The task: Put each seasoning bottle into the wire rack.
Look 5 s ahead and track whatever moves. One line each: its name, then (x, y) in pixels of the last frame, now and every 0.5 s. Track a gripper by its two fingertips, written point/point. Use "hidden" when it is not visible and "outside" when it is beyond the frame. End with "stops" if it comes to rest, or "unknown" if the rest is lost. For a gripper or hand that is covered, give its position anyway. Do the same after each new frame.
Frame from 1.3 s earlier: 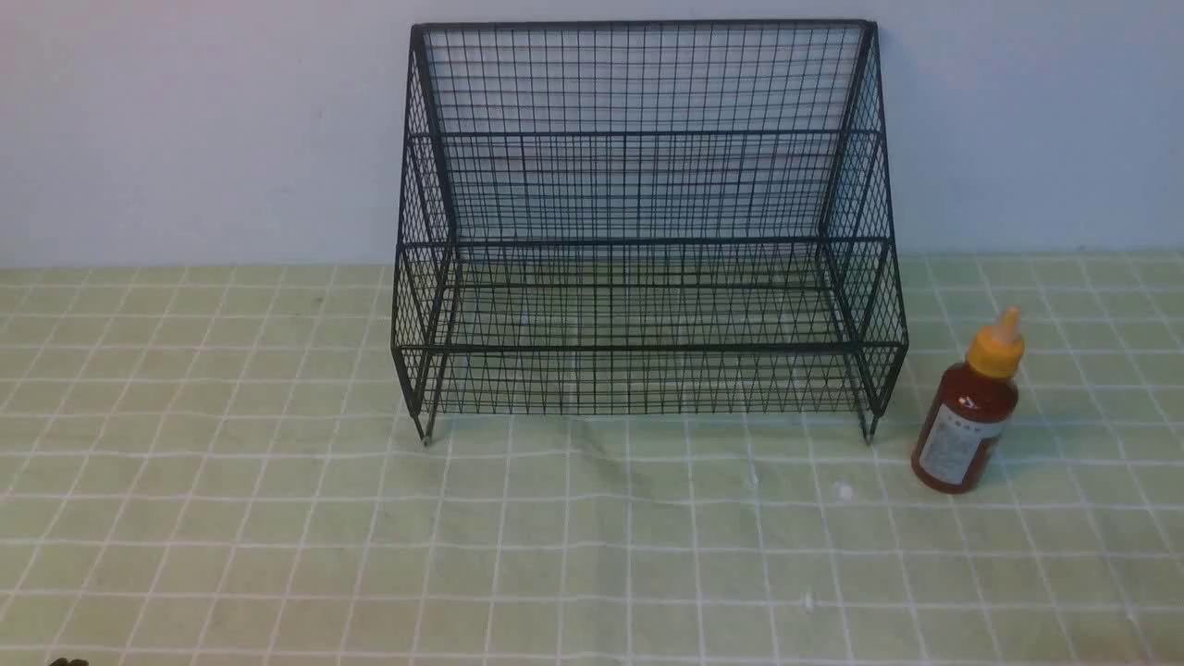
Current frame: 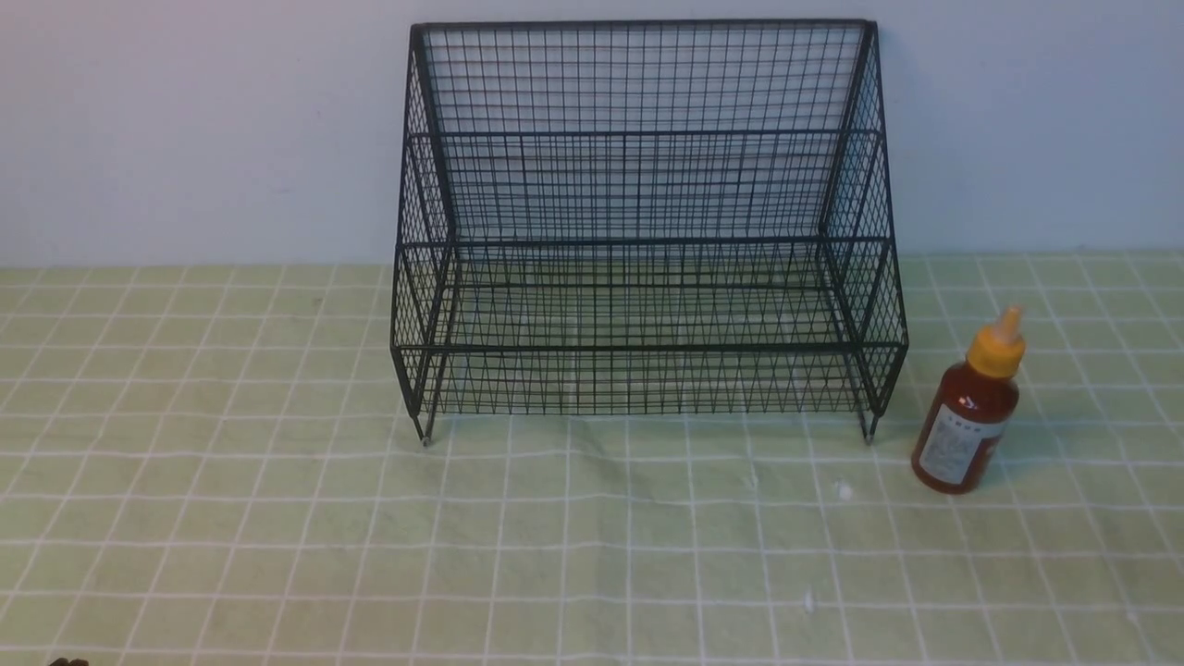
red sauce bottle with yellow cap: (969, 411) (969, 411) (969, 411) (969, 411) (995, 357) (913, 279) (779, 240) (770, 310) stops
robot's right gripper: outside outside (1090, 323)/(1155, 325) (967, 333)/(1056, 331) (987, 344)/(1031, 340) (963, 119)/(1012, 109) (764, 183)/(804, 170) (749, 251)/(795, 236) (878, 124)/(951, 99) outside outside

